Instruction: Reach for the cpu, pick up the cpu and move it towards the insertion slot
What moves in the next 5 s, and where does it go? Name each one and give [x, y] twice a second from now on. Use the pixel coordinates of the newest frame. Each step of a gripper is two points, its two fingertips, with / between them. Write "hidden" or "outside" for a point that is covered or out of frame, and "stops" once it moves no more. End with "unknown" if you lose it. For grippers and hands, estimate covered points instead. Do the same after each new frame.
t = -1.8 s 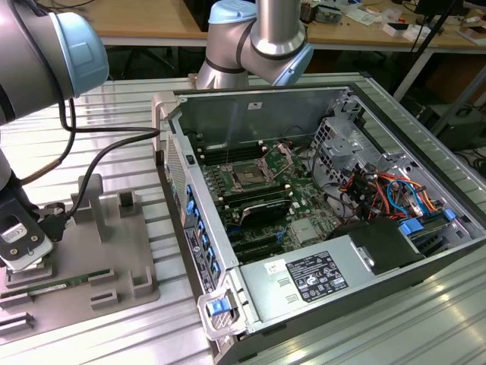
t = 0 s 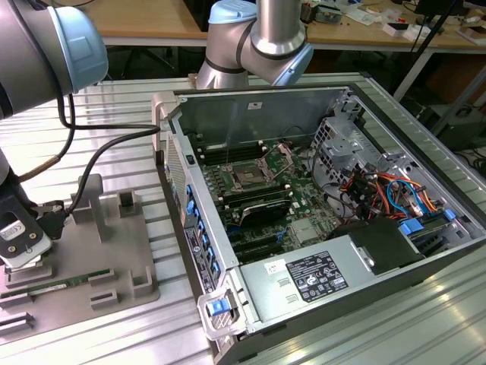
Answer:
square silver CPU chip: [23, 258] [21, 255] [18, 252] [16, 248] [14, 245] [11, 242] [9, 239] [7, 236] [5, 234] [3, 230] [2, 227]
gripper: [50, 256]/[16, 264] [49, 254]/[14, 262] [47, 251]/[11, 259] [45, 249]/[9, 256] [43, 246]/[7, 254] [42, 243]/[5, 251] [39, 240]/[2, 248] [38, 238]/outside [37, 235]/outside [35, 233]/outside [34, 231]/outside

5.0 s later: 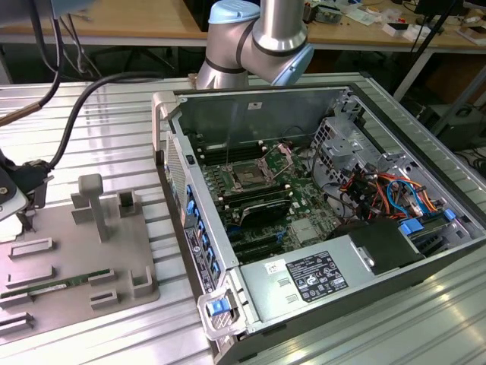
square silver CPU chip: [2, 227] [1, 225] [0, 223] [0, 221] [0, 219] [0, 217] [0, 215] [0, 212] [0, 209] [0, 207] [0, 204]
gripper: [34, 231]/outside [32, 229]/outside [31, 227]/outside [30, 225]/outside [29, 223]/outside [27, 221]/outside [26, 219]/outside [25, 217]/outside [24, 215]/outside [22, 212]/outside [21, 210]/outside

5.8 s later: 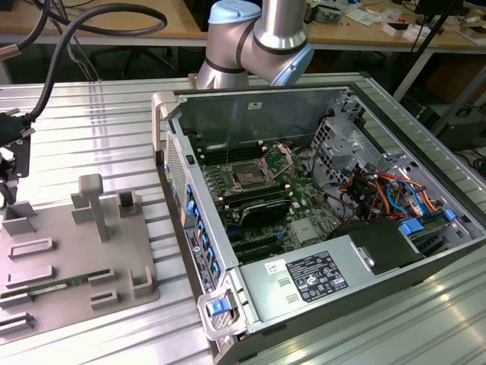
square silver CPU chip: [0, 200] hidden hidden hidden hidden hidden [0, 187] hidden hidden hidden hidden
gripper: [18, 206]/outside [15, 202]/outside [13, 199]/outside [11, 195]/outside [11, 195]/outside [15, 195]/outside [16, 194]/outside [16, 194]/outside [16, 194]/outside [16, 194]/outside [13, 188]/outside

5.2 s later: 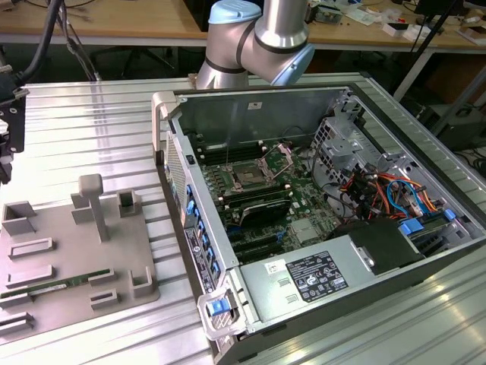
square silver CPU chip: hidden hidden hidden [1, 176] [4, 175] [7, 174] [13, 173] [18, 172] [24, 172] [31, 170] [37, 169]
gripper: [13, 187]/outside [20, 186]/outside [28, 185]/outside [29, 185]/outside [36, 184]/outside [42, 183]/outside [48, 182]/[2, 189] [51, 181]/[6, 188] [56, 180]/[11, 187] [64, 179]/[19, 185] [68, 178]/[24, 184]

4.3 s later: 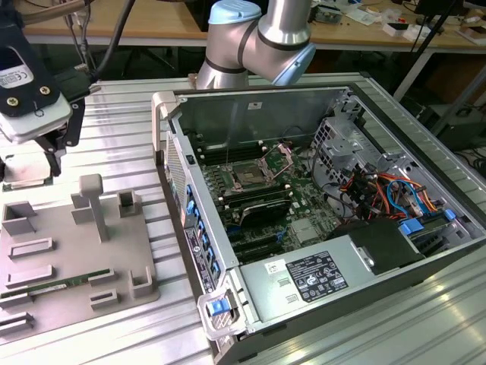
square silver CPU chip: [27, 171] [36, 170] [39, 169] [44, 169] [51, 167] [57, 166] [64, 165] [71, 164] [79, 162] [87, 161] [94, 160]
gripper: [60, 179]/[15, 186] [66, 178]/[22, 185] [70, 177]/[27, 184] [74, 177]/[31, 183] [78, 176]/[35, 182] [85, 175]/[42, 181] [92, 173]/[50, 179] [99, 172]/[58, 178] [104, 171]/[63, 177] [112, 169]/[72, 175] [118, 168]/[79, 174]

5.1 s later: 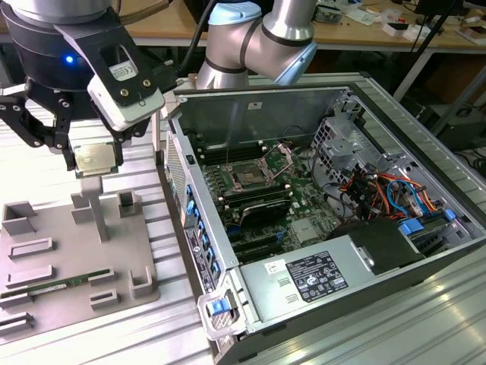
square silver CPU chip: [96, 160] [101, 159] [106, 158] [111, 157] [114, 157] [115, 157] [118, 156] [121, 156] [123, 156] [126, 156] [130, 155]
gripper: [119, 168]/[80, 174] [124, 167]/[85, 173] [129, 167]/[90, 172] [133, 166]/[95, 172] [135, 166]/[97, 171] [137, 165]/[99, 171] [139, 165]/[102, 170] [141, 165]/[104, 170] [144, 164]/[107, 170] [146, 164]/[109, 169] [148, 163]/[111, 169]

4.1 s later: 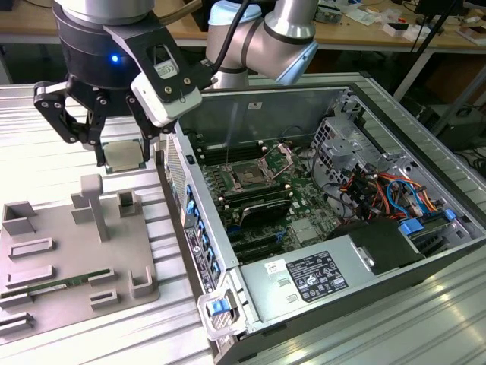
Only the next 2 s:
square silver CPU chip: [124, 156] [127, 156] [130, 155] [134, 155] [137, 154]
gripper: [144, 164]/[107, 169] [146, 164]/[110, 169] [148, 163]/[112, 169] [151, 163]/[115, 168] [155, 162]/[119, 168]

